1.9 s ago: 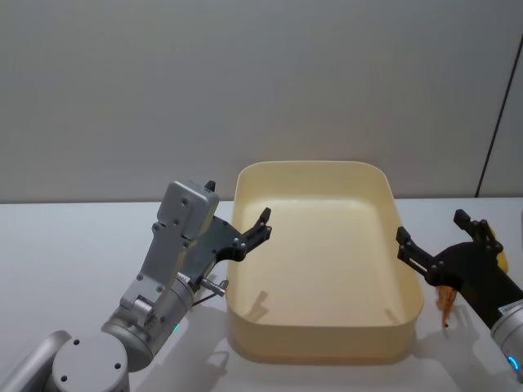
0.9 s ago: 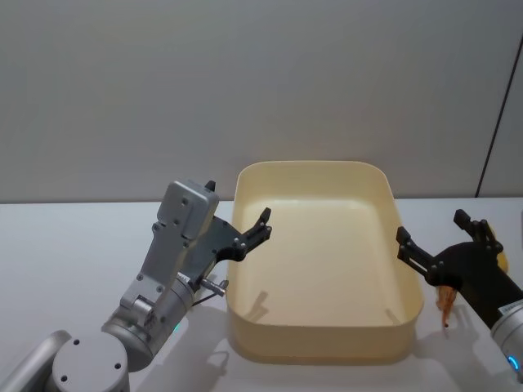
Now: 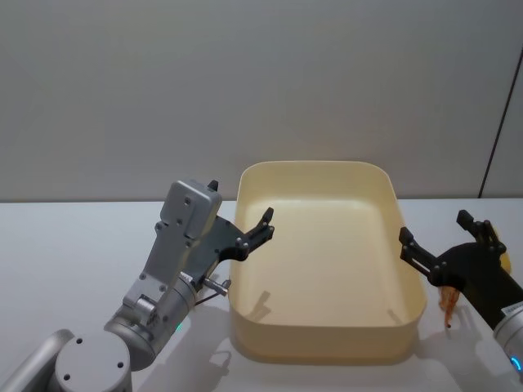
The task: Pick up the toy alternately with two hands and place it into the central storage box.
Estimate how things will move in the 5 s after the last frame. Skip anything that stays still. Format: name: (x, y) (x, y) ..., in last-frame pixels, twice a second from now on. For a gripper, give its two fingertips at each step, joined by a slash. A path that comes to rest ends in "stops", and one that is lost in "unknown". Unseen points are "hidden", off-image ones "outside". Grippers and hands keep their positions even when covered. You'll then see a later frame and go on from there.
yellow toy cow: (492, 254) (492, 254) (492, 254) (492, 254) (492, 254) (492, 254) (485, 250) (473, 247) (478, 237) (468, 199) (441, 171)
robot's right gripper: (401, 229)/(456, 212) (416, 239)/(472, 222) (469, 260)/outside (491, 271)/outside (479, 270)/outside (462, 262)/(514, 254) (453, 256)/(491, 250) (459, 253)/(475, 250) (464, 240)/(481, 237) (466, 199)/(484, 195) (423, 180)/(439, 173)

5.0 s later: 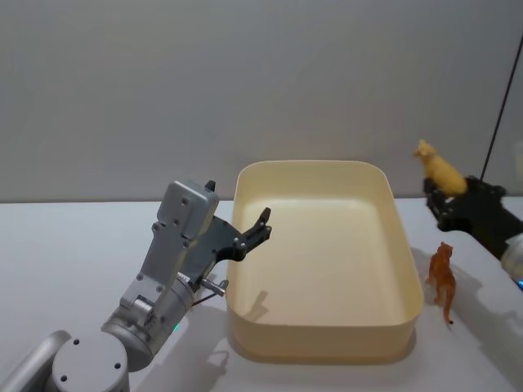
yellow toy cow: (441, 171) (360, 239) (357, 258) (353, 273) (351, 278) stops
orange toy tiger: (443, 278) (443, 278) (443, 278) (443, 278) (443, 278) (443, 278) (443, 278) (443, 278) (444, 268) (445, 256) (447, 244)
robot's right gripper: (423, 180)/(439, 173) (345, 181)/(368, 166) (324, 186)/(362, 161) (383, 193)/(427, 171) (424, 228)/(471, 208) (443, 272)/(490, 253) (434, 285)/(480, 266) (420, 284)/(465, 266) (420, 279)/(451, 266) (428, 275)/(442, 269) (433, 246)/(448, 241)

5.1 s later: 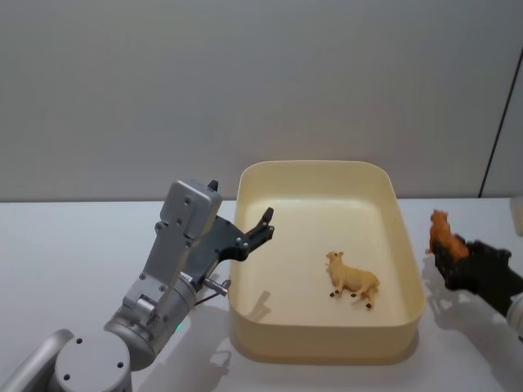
yellow toy cow: (351, 278) (346, 287) (340, 295) stops
orange toy tiger: (447, 242) (414, 241) (382, 240) (364, 241) stops
robot's left gripper: (210, 186)/(262, 211) (210, 186)/(262, 211) (210, 186)/(262, 211) (210, 186)/(262, 211) (210, 186)/(262, 211) (203, 194)/(255, 219) (171, 233)/(222, 254) (154, 247)/(202, 266) (160, 245)/(205, 266) (163, 246)/(205, 267) (173, 247)/(209, 264)
robot's right gripper: (433, 237)/(448, 232) (400, 189)/(414, 183) (349, 187)/(374, 176) (340, 189)/(381, 170) (377, 186)/(421, 169) (390, 186)/(435, 170) (394, 187)/(440, 171) stops

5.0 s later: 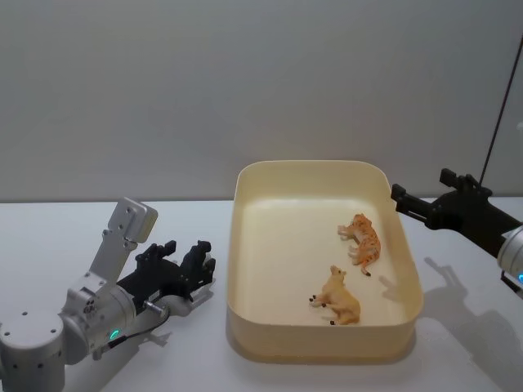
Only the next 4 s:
black toy panther: (195, 265) (193, 264) (190, 251) (205, 198) (239, 161) (286, 204) (310, 244) (318, 249) (327, 255)
robot's left gripper: (173, 247)/(209, 264) (184, 251)/(203, 259) (179, 237)/(193, 243) (187, 182)/(202, 190) (229, 145)/(244, 153) (286, 137)/(300, 147) (308, 133)/(340, 155) (315, 132)/(351, 157) (318, 132)/(354, 157)

